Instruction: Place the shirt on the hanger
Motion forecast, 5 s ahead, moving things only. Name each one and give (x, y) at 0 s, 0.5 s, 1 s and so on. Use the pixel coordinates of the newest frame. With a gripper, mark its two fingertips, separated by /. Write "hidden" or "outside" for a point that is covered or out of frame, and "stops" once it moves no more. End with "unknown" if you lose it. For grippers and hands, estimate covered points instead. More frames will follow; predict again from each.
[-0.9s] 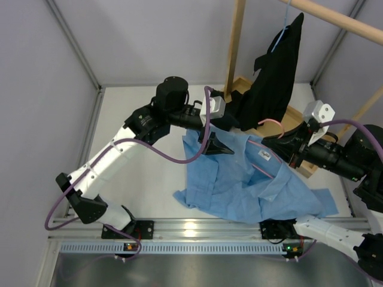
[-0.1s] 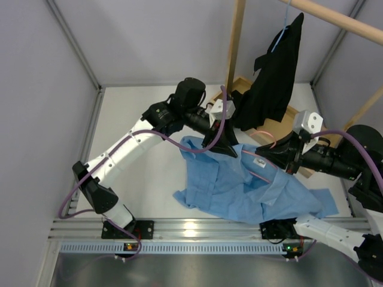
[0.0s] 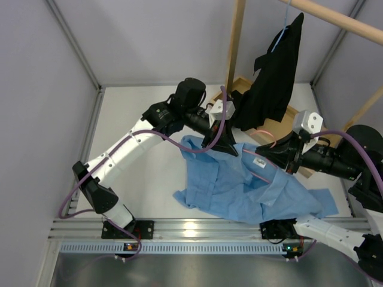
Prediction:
light blue shirt: (248, 184) (248, 185) (247, 188) (247, 189) (249, 189) (262, 192) (289, 176) (306, 171) (311, 165) (300, 146) (300, 146)
pink hanger: (258, 163) (257, 164) (252, 169) (251, 171) (256, 164) (269, 160) (329, 152) (344, 133) (343, 109) (338, 84) (333, 86)
robot's left gripper: (239, 153)/(238, 155) (237, 156)/(237, 156) (232, 160)/(232, 161) (231, 161)/(231, 162) (235, 150)/(230, 158) (237, 126)/(234, 151) (168, 96)/(190, 111) (140, 130)/(164, 138) (143, 150)/(165, 158) (139, 153)/(161, 159) (139, 154)/(161, 160)
robot's right gripper: (255, 149)/(256, 148) (254, 157)/(262, 140) (291, 189)/(300, 170) (275, 191)/(276, 186) (280, 181)/(280, 180) (294, 178)/(295, 177) (352, 179)/(353, 178) outside (343, 137)/(343, 137) (327, 107)/(328, 107) (318, 102)/(318, 102)

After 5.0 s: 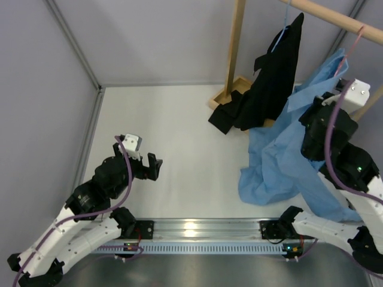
light blue shirt: (300, 146) (298, 139) (299, 135) (298, 139) stops
pink hanger: (333, 87) (338, 72) (344, 69) (342, 75) stops
robot's left gripper: (139, 154)/(161, 160) (140, 154)/(162, 161) (141, 154)/(162, 161) (141, 154)/(162, 160) (142, 154)/(163, 161) (143, 154)/(164, 162) (133, 152)/(156, 156) (114, 152)/(138, 149) (112, 153)/(136, 150) stops
robot's right gripper: (318, 100)/(319, 101) (326, 87)/(327, 88) (338, 81)/(338, 81) (328, 88)/(328, 88) (324, 88)/(324, 88) (315, 83)/(330, 96) (313, 99)/(342, 113) (322, 146)/(355, 153) (327, 167)/(362, 170) (328, 169)/(363, 174) (325, 169)/(359, 174)

